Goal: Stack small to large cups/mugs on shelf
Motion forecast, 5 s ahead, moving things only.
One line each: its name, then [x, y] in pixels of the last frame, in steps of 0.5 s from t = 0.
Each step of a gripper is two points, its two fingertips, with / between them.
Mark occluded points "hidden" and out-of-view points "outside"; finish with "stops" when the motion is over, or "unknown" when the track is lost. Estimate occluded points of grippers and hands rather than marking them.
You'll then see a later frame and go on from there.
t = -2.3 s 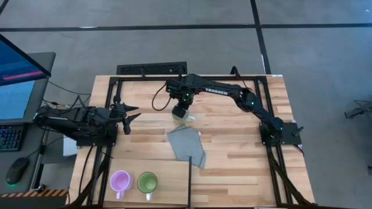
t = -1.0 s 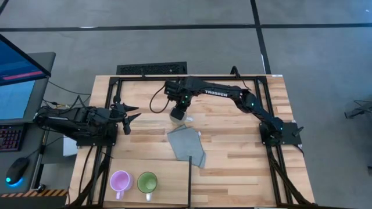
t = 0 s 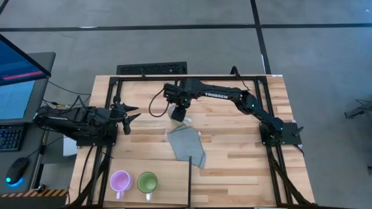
robot's left gripper: [139, 108]/[141, 113] [139, 108]/[141, 113] [139, 108]/[141, 113] [139, 108]/[141, 113] [139, 107]/[141, 112] [138, 106]/[140, 111] [138, 105]/[140, 110] [137, 104]/[140, 109] [137, 103]/[140, 108] [143, 102]/[146, 107] [153, 99]/[156, 103]
robot's right gripper: [180, 112]/[182, 106] [181, 108]/[183, 102] [183, 96]/[187, 89] [198, 79]/[203, 72] [233, 73]/[241, 67] [245, 91]/[251, 86] [241, 103]/[246, 98] [237, 102]/[242, 98] [234, 103]/[238, 98] stops

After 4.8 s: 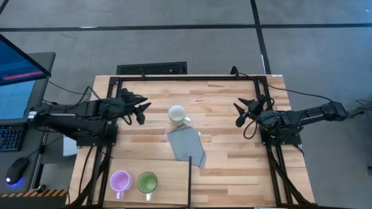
robot's left gripper: [148, 98]/[151, 102] [160, 99]/[164, 103] [167, 102]/[171, 105] [169, 104]/[173, 107] [167, 107]/[171, 109] [167, 107]/[171, 109] [168, 107]/[172, 110] [169, 109]/[173, 112] [170, 109]/[174, 111] stops

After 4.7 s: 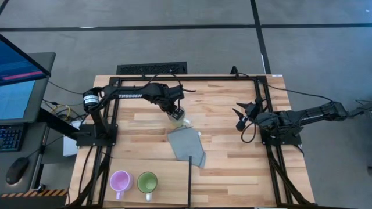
white mug: [177, 116] [177, 117] [177, 117] [177, 118] [178, 118] [178, 118] [178, 118] [177, 119] [177, 117] [175, 120] [172, 137]
robot's left gripper: [172, 111]/[173, 111] [172, 111]/[173, 111] [172, 111]/[172, 111] [172, 112]/[173, 112] [173, 113]/[173, 113] [173, 113]/[173, 113] [173, 113]/[173, 113] [173, 113]/[173, 113] [173, 110]/[173, 110] [173, 110]/[173, 111] [172, 127]/[172, 127]

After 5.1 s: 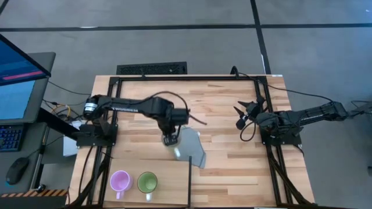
white mug: [171, 141] [170, 158] [169, 172] [171, 177] [172, 178] [174, 179] [174, 180] [173, 182] stops
robot's left gripper: [171, 130]/[171, 131] [171, 148]/[171, 149] [171, 161]/[171, 161] [175, 165]/[174, 165] [176, 165]/[176, 166] [178, 166]/[178, 166] [178, 169]/[178, 169] [178, 171]/[178, 172] [178, 171]/[178, 172] stops

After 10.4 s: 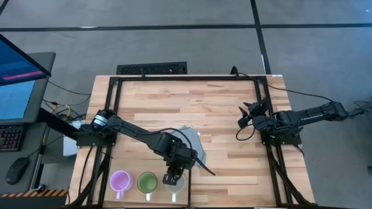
robot's left gripper: [180, 170]/[179, 173] [181, 168]/[180, 171] [175, 141]/[175, 145] [167, 108]/[167, 112] [133, 67]/[136, 70] [116, 67]/[120, 69] [117, 81]/[120, 82] [118, 85]/[122, 87] [98, 77]/[102, 77] [90, 75]/[93, 74] [96, 76]/[99, 74]
robot's right gripper: [239, 107]/[244, 103] [239, 107]/[244, 103] [239, 107]/[244, 103] [239, 107]/[244, 103] [247, 95]/[253, 93] [260, 87]/[267, 87] [271, 83]/[278, 85] [287, 83]/[293, 86] [293, 83]/[299, 88] stops

